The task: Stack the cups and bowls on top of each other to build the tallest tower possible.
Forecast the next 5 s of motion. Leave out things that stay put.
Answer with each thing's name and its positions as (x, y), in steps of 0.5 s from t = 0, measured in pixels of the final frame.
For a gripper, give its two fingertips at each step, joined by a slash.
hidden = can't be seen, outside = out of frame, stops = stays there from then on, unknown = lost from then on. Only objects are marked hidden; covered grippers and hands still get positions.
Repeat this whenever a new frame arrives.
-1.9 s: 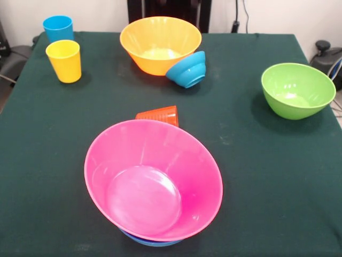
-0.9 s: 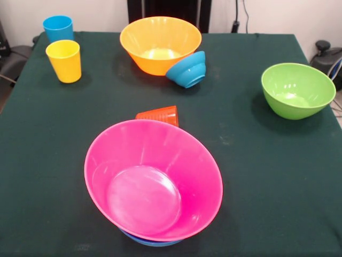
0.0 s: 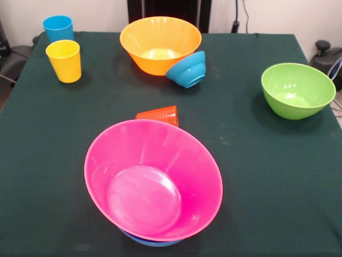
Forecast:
gripper: outside outside outside outside outside (153, 3)/(138, 2) (154, 6)/(140, 5) (155, 15)/(141, 14) (156, 20)/(142, 19) (158, 26)/(144, 25) (162, 32)/(148, 31)

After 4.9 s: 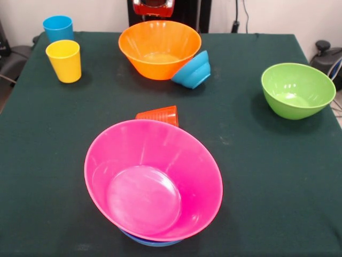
large orange bowl: (159, 49) (157, 47) (155, 49) (151, 55) (146, 64) (146, 70) (147, 75) (148, 77) (151, 79) stops
small light blue bowl: (193, 71) (194, 70) (194, 70) (194, 70) (194, 70) (195, 69) (195, 69) (195, 69) (197, 70) (201, 73) (204, 74)
gripper: (161, 31)/(147, 30) (164, 32)/(150, 31) (165, 34)/(151, 33) (162, 35)/(148, 34) (159, 42)/(144, 40) (162, 46)/(147, 44) (166, 52)/(150, 50) (166, 52)/(150, 50) (180, 49)/(163, 46) (198, 51)/(181, 48) (204, 52)/(188, 48)

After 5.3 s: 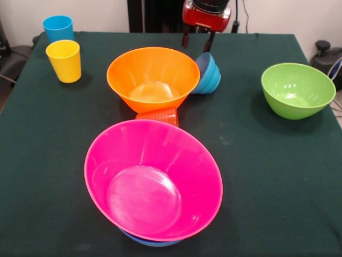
gripper: (205, 52)/(189, 48) (207, 52)/(191, 48) (212, 52)/(195, 47) (216, 48)/(199, 43) (211, 41)/(193, 36) (179, 46)/(163, 40) (173, 57)/(159, 51) (179, 68)/(164, 63) (179, 70)/(164, 64) (175, 60)/(160, 54) (179, 43)/(163, 38)

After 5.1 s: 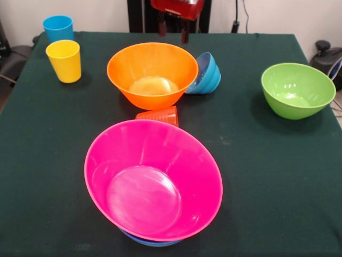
gripper: (183, 42)/(167, 37) (207, 46)/(190, 41) (212, 50)/(196, 45) (208, 54)/(191, 48) (206, 56)/(190, 50) (206, 56)/(190, 50) (201, 57)/(184, 51) (187, 53)/(170, 47) (186, 50)/(170, 44) (189, 56)/(173, 49) (186, 73)/(170, 68)

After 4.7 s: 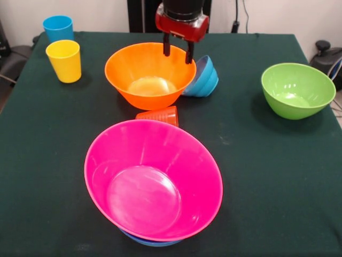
large orange bowl: (150, 76) (154, 75) (164, 73) (172, 72) stops
small light blue bowl: (201, 77) (203, 78) (213, 80) (219, 81) stops
gripper: (186, 67)/(170, 61) (190, 75)/(174, 70) (202, 73)/(186, 68) (207, 66)/(190, 61) (201, 57)/(184, 52) (201, 55)/(184, 49) (211, 58)/(193, 52) (215, 59)/(198, 53) (206, 64)/(190, 58) (201, 67)/(185, 61) (199, 68)/(183, 61)

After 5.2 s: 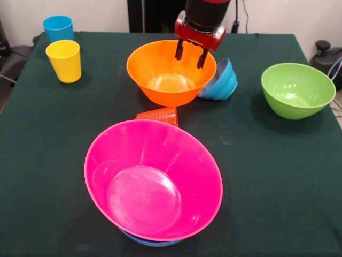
large orange bowl: (172, 72) (172, 72) (172, 72) (172, 72) (173, 71) (180, 66) stops
gripper: (198, 67)/(182, 60) (191, 68)/(175, 61) (195, 63)/(179, 56) (202, 62)/(186, 56) (208, 68)/(192, 62) (207, 77)/(191, 71) (206, 79)/(190, 72) (207, 73)/(192, 66) (203, 72)/(188, 65) (193, 73)/(179, 66) (166, 71)/(153, 63)

